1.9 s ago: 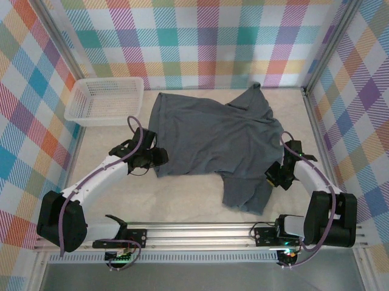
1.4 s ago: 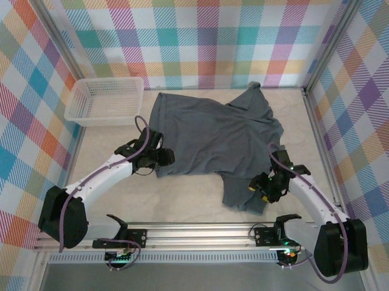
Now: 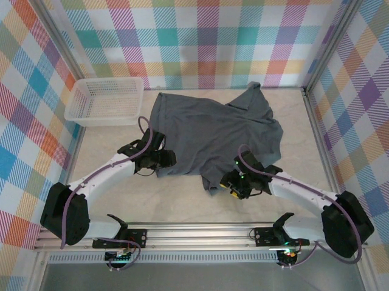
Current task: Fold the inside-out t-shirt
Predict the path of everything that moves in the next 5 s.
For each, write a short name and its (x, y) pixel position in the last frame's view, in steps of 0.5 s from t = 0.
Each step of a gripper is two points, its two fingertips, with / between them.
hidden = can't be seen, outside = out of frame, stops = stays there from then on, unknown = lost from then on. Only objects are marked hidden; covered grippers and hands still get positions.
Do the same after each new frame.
robot's left gripper: (164, 162)/(173, 160) (164, 163)/(173, 162) (164, 164)/(173, 162) (163, 165)/(172, 163) (161, 164)/(170, 163) (161, 165)/(171, 163) (160, 161)/(166, 160) (161, 165)/(166, 166) (166, 165)/(172, 166) (164, 165)/(166, 165) (162, 157)/(162, 157)
robot's right gripper: (223, 185)/(231, 192) (221, 178)/(226, 183) (223, 180)/(231, 189) (218, 177)/(225, 184) (218, 180)/(222, 183) (218, 184)/(222, 187) (226, 172)/(226, 172) (226, 170)/(226, 170) (228, 171)/(228, 171) (229, 172)/(229, 172) (234, 160)/(234, 160)

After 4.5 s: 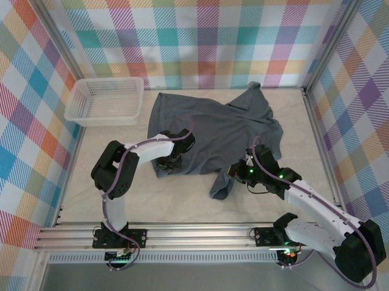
dark grey t-shirt: (215, 137) (215, 135) (213, 128) (216, 129) (217, 129) (217, 129) (217, 130) (218, 123) (210, 96) (223, 105) (209, 108)
robot's left gripper: (164, 165)/(166, 165) (162, 156)/(162, 156) (157, 152)/(158, 152) (158, 135)/(158, 135) (160, 141)/(163, 142) (161, 152)/(167, 153) (161, 151)/(163, 152) (159, 139)/(159, 139) (102, 64)/(102, 64) (66, 37)/(66, 37) (107, 27)/(107, 27)
robot's right gripper: (229, 172)/(229, 172) (234, 160)/(234, 160) (251, 137)/(251, 137) (275, 124)/(275, 125) (263, 127)/(263, 127) (261, 129)/(261, 129) (261, 129)/(261, 129) (263, 120)/(263, 120) (323, 42)/(323, 42) (382, 15)/(382, 15) outside

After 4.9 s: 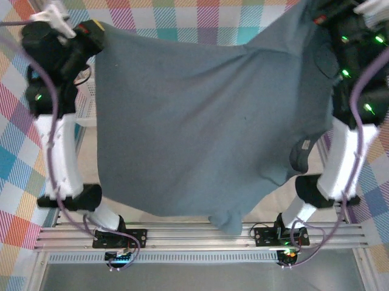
dark grey t-shirt: (206, 119) (223, 62) (210, 114) (213, 126) (215, 133) (215, 133) (213, 139) (213, 142) (213, 144) (215, 146) (216, 149)
robot's left gripper: (95, 23)/(95, 23) (90, 13)/(90, 13) (142, 138)/(142, 138) (138, 158)/(138, 158) (141, 148)/(150, 144) (163, 137)/(163, 137) (153, 137)/(153, 137) (146, 137)/(150, 135) (135, 160)/(142, 157) (135, 174)/(143, 170) (138, 175)/(138, 175)
robot's right gripper: outside outside (259, 134)/(259, 134) (270, 166)/(270, 167) (279, 146)/(283, 154) (257, 153)/(257, 153) (257, 176)/(258, 177) (273, 175)/(278, 180) (271, 181)/(271, 181) (276, 180)/(276, 180) (277, 182)/(277, 182)

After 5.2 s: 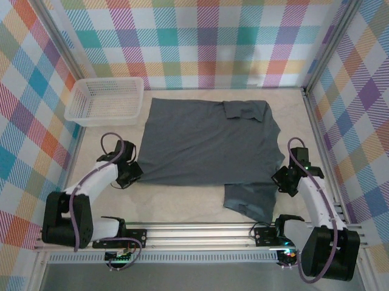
dark grey t-shirt: (216, 150) (217, 144) (217, 138) (217, 134) (216, 133) (215, 133) (214, 132) (213, 131) (213, 131) (209, 156) (210, 166)
robot's left gripper: (135, 179)/(135, 179) (137, 156)/(137, 156) (138, 145)/(138, 145) (143, 144)/(145, 142) (137, 137)/(145, 133) (150, 156)/(159, 153) (152, 156)/(162, 153) (153, 151)/(161, 148) (153, 143)/(153, 143) (147, 177)/(147, 177) (142, 164)/(151, 160)
robot's right gripper: (280, 184)/(280, 184) (281, 162)/(281, 162) (280, 149)/(280, 149) (276, 146)/(277, 147) (277, 159)/(284, 167) (268, 177)/(268, 177) (260, 136)/(260, 136) (266, 131)/(270, 139) (270, 155)/(270, 155) (274, 179)/(275, 180) (274, 153)/(280, 160)

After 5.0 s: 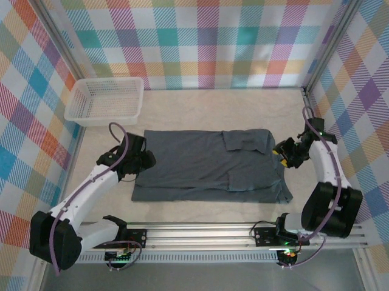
robot's left gripper: (142, 164)/(151, 160) (149, 158)/(159, 154) (149, 158)/(159, 155) (148, 158)/(158, 155) (149, 157)/(159, 154) (149, 150)/(160, 148) (149, 147)/(160, 145) (146, 131)/(156, 129) (141, 131)/(151, 128) (149, 130)/(151, 129) (145, 127)/(145, 127)
robot's right gripper: (274, 153)/(280, 161) (262, 149)/(267, 156) (263, 151)/(265, 154) (264, 143)/(265, 143) (269, 98)/(271, 109) (268, 125)/(277, 131) (265, 130)/(269, 131) (270, 130)/(270, 130) (274, 130)/(274, 130) (273, 130)/(273, 130) (274, 136)/(274, 136)

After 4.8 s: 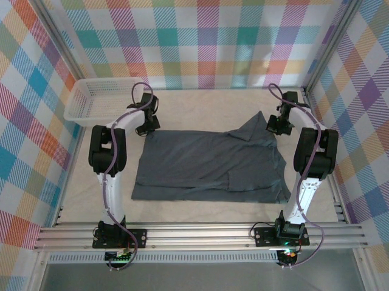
dark grey t-shirt: (212, 164) (212, 164) (211, 168) (212, 173) (212, 176) (212, 176) (211, 176) (210, 176) (210, 176) (210, 176) (218, 162)
robot's left gripper: (148, 130)/(148, 130) (142, 132)/(142, 132) (134, 138)/(135, 138) (135, 149)/(135, 149) (134, 161)/(141, 158) (152, 157)/(160, 155) (152, 157)/(161, 156) (153, 158)/(161, 156) (158, 160)/(164, 159) (168, 169)/(168, 169) (182, 146)/(182, 146)
robot's right gripper: (273, 132)/(273, 132) (272, 133)/(272, 133) (279, 141)/(279, 141) (286, 148)/(286, 149) (281, 160)/(286, 167) (254, 154)/(262, 160) (254, 154)/(254, 154) (259, 185)/(269, 198) (262, 167)/(274, 178) (269, 175)/(269, 175) (255, 179)/(255, 179)

